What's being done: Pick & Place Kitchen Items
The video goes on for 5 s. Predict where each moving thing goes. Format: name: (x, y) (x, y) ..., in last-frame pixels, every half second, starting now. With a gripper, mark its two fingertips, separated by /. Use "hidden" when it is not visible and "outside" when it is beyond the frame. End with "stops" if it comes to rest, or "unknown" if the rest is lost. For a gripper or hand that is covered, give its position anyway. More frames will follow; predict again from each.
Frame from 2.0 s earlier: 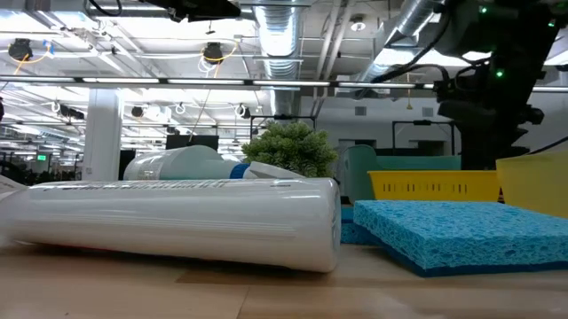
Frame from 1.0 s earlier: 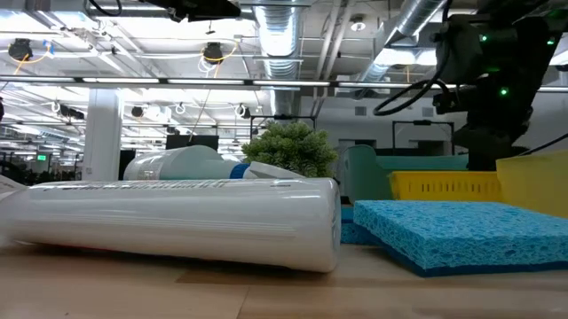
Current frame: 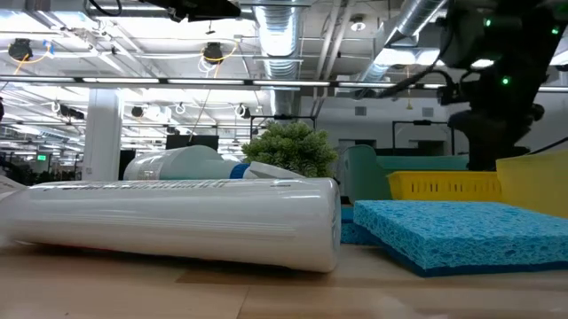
white cleaner bottle: (169, 223) (169, 223) (169, 223) (169, 223) (169, 223) (169, 223) (169, 223) (169, 223) (169, 223) (169, 223) (165, 192)
robot's left gripper: (235, 16)/(239, 15) (235, 16)/(239, 15) (235, 16)/(239, 15) (235, 17)/(239, 15) (235, 22)/(238, 20) (228, 41)/(229, 37) outside (121, 119)/(95, 107) (84, 135)/(1, 106) (81, 167)/(10, 145) (74, 224)/outside
robot's right gripper: (473, 175)/(482, 170) (476, 182)/(485, 175) (471, 178)/(479, 170) (447, 127)/(456, 126) (457, 29)/(460, 41) (458, 27)/(460, 36) (459, 23)/(459, 33) (458, 12)/(458, 24) stops

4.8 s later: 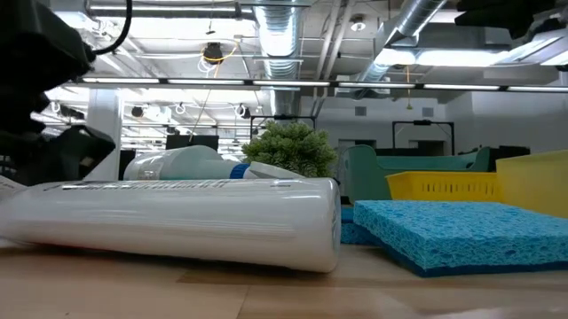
white cleaner bottle: (169, 223) (160, 146) (152, 69) (176, 17) (238, 18) (225, 66) (107, 85) (86, 102) (107, 86) (101, 68) (86, 64)
robot's left gripper: (78, 214)/outside (60, 226)/outside (38, 192)/outside (118, 28)/(91, 14) (204, 25)/(190, 29) (185, 40)/(171, 47) (58, 36)/(34, 26) (56, 47)/(37, 33) (93, 51)/(79, 36) (95, 10)/outside (87, 6)/outside

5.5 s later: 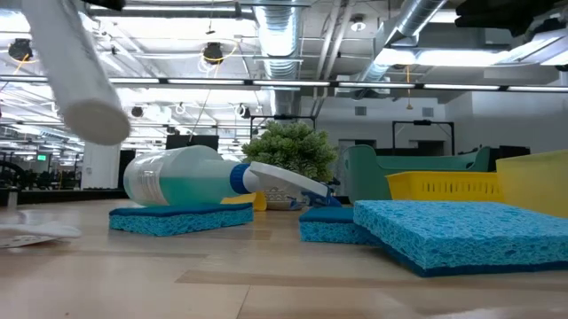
white cleaner bottle: (71, 60) (14, 132) (69, 125) (43, 115) hidden hidden hidden (11, 155) (6, 181) (3, 197) (2, 198)
robot's left gripper: outside outside (44, 56)/(40, 42) (15, 47)/(7, 31) outside outside outside outside outside outside outside
robot's right gripper: (459, 12)/(457, 22) outside/(456, 9) stops

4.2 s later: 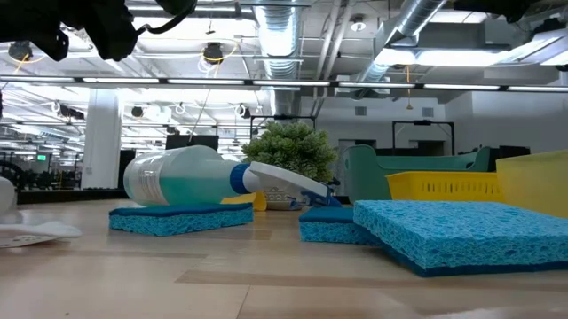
white cleaner bottle: (4, 197) (2, 198) (2, 198) (2, 198) (2, 197) (27, 157) (87, 89) (196, 19) hidden hidden hidden
robot's left gripper: outside outside outside outside outside outside (151, 86)/(145, 46) outside outside outside outside
robot's right gripper: outside/(456, 5) outside/(457, 6) outside/(457, 7) outside/(457, 7) outside/(457, 8) outside/(457, 8) outside/(457, 9) outside outside outside outside

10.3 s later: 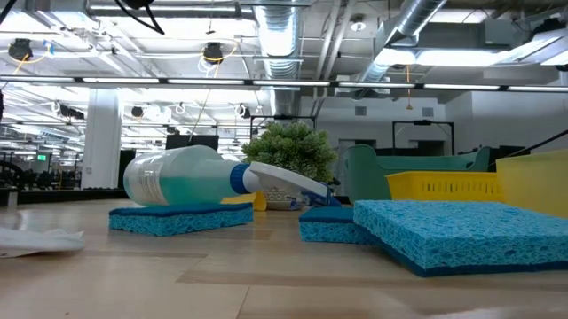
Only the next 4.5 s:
white cleaner bottle: hidden hidden hidden (324, 7) (352, 17) (382, 19) hidden hidden hidden hidden

